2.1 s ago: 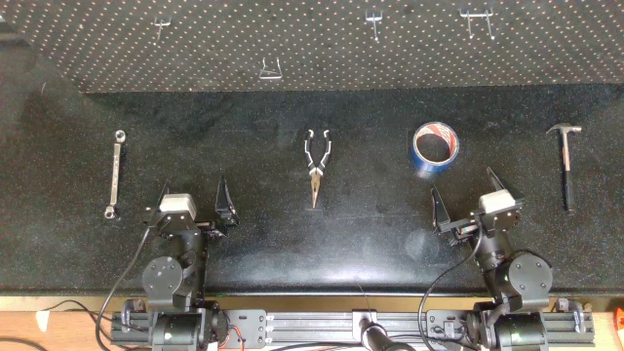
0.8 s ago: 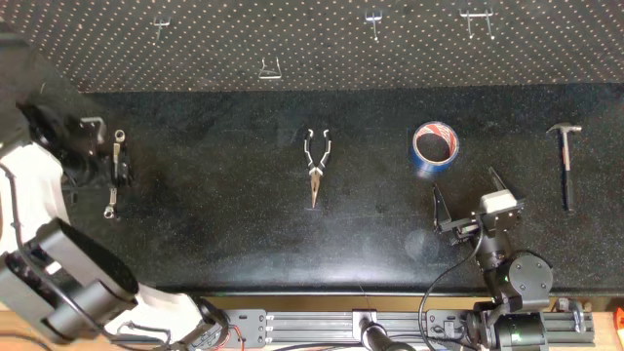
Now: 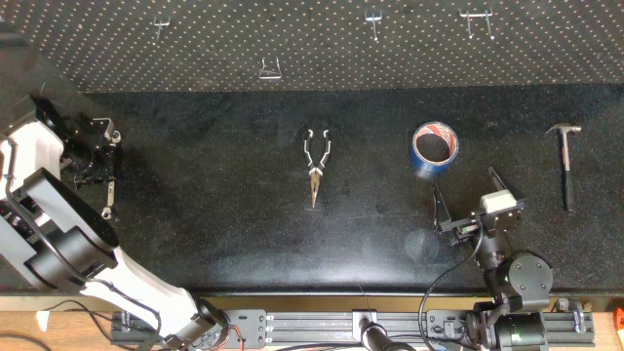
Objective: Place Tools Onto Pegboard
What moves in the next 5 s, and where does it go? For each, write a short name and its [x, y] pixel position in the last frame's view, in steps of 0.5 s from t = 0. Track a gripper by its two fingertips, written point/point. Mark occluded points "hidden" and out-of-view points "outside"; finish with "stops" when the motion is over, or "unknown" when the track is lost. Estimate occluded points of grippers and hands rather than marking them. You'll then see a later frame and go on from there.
silver ring wrench: [112, 175] [164, 102] [165, 89] [171, 75] [176, 56] stops
left gripper: [110, 166]/[120, 166] [160, 100]/[170, 100] [161, 87]/[171, 87] [162, 102]/[184, 102] [158, 156]/[212, 155] [292, 165]/[336, 169] [297, 146]/[334, 148] stops

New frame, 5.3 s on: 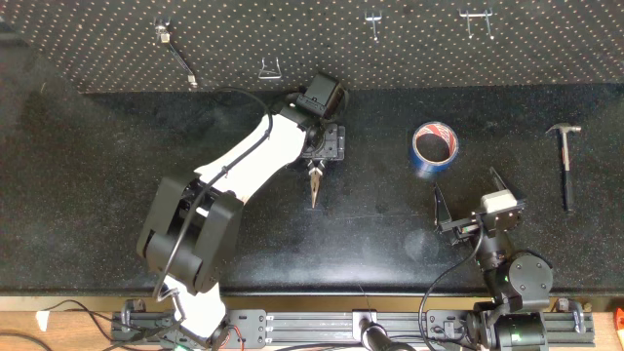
black and white needle-nose pliers: [317, 164] [316, 164] [316, 164] hidden hidden hidden hidden [269, 66] stops
left gripper: [299, 147]/[333, 149] [304, 147]/[327, 149] [304, 147]/[327, 149] [275, 81]/[297, 80] [256, 35]/[278, 31] [257, 40]/[280, 37] [255, 53]/[288, 50] [217, 109]/[269, 112] [182, 172]/[237, 175] [178, 177]/[232, 176] [177, 177]/[232, 176]
right gripper: [436, 181]/[491, 167] [436, 181]/[491, 167] [436, 181]/[491, 167] [436, 181]/[491, 167] [436, 181]/[491, 167] [436, 181]/[491, 167] [436, 181]/[491, 167] [436, 181]/[491, 167] [436, 181]/[491, 167] [420, 146]/[472, 137] [407, 132]/[455, 126]

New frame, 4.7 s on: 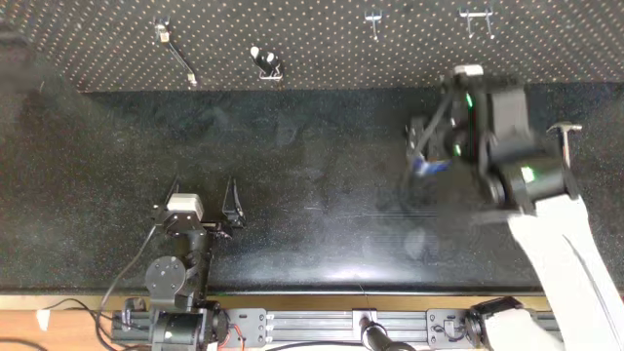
blue tape roll: [434, 149] [434, 147] [420, 78] [372, 35] stops
claw hammer with black handle: [566, 164] [566, 164] [566, 164] [566, 164] [566, 164] [566, 164] [566, 164] [566, 164] [571, 125] [511, 55] [479, 55]
right gripper: [409, 123]/[458, 117] [405, 137]/[453, 132] [395, 82]/[441, 73] [346, 48]/[391, 33] [378, 72]/[429, 55] [528, 146]/[576, 144] [540, 157]/[583, 157] [545, 166]/[584, 166] [565, 141]/[577, 141] [505, 75]/[516, 75] [474, 70]/[485, 70]

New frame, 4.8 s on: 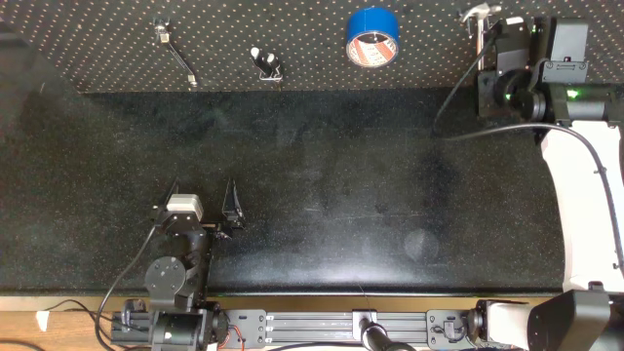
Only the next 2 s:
claw hammer with black handle: [481, 57] [476, 54] [474, 48] stops
right gripper: [476, 71]/[487, 71] [471, 68]/[482, 68] [453, 97]/[488, 90] [441, 138]/[493, 125] [440, 173]/[494, 159]

